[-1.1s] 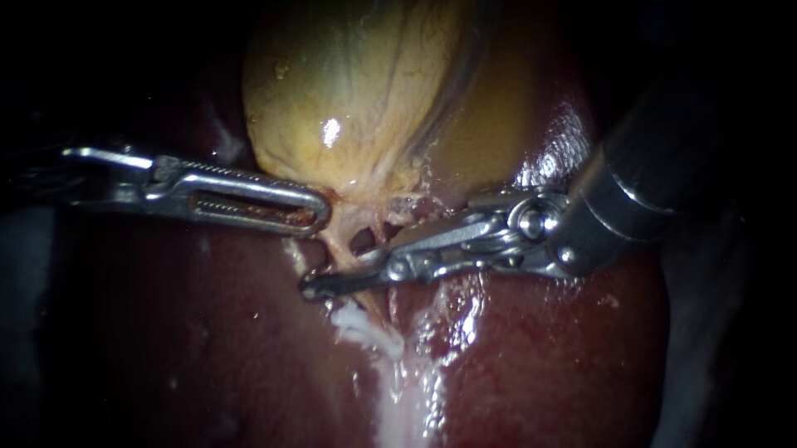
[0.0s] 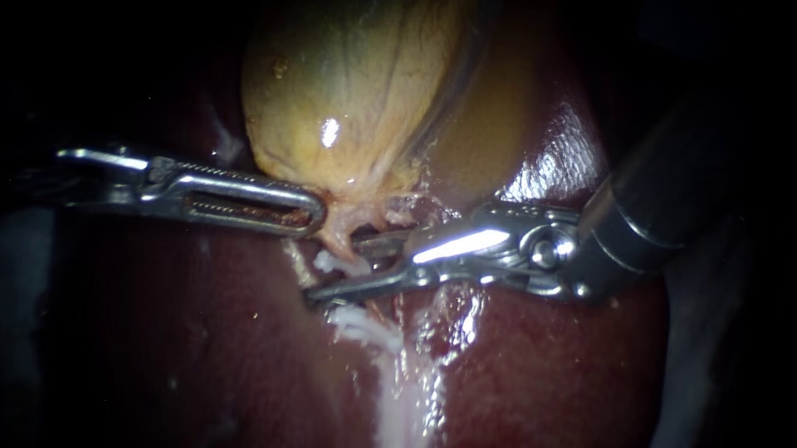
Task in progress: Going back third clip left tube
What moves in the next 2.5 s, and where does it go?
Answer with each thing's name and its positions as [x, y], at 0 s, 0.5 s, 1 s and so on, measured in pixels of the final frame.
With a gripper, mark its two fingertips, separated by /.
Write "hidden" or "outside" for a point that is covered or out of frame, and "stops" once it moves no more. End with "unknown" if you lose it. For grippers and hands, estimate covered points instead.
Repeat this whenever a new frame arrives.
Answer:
white surgical clip: [341, 264] [347, 275] [341, 273] [337, 271] [353, 272] [368, 272]
tan tissue tube (cystic duct): [355, 276] [354, 281] [350, 279] [349, 277] [364, 279] [379, 280]
left gripper: [325, 215]/[323, 207] [320, 215]/[318, 207] [318, 215]/[315, 207] [318, 215]/[315, 207] [343, 214]/[340, 205] [369, 213]/[365, 204]
right gripper: [305, 299]/[344, 246] [331, 317]/[362, 258] [395, 305]/[405, 245] [458, 295]/[463, 225] [472, 297]/[473, 224] [487, 299]/[484, 222]

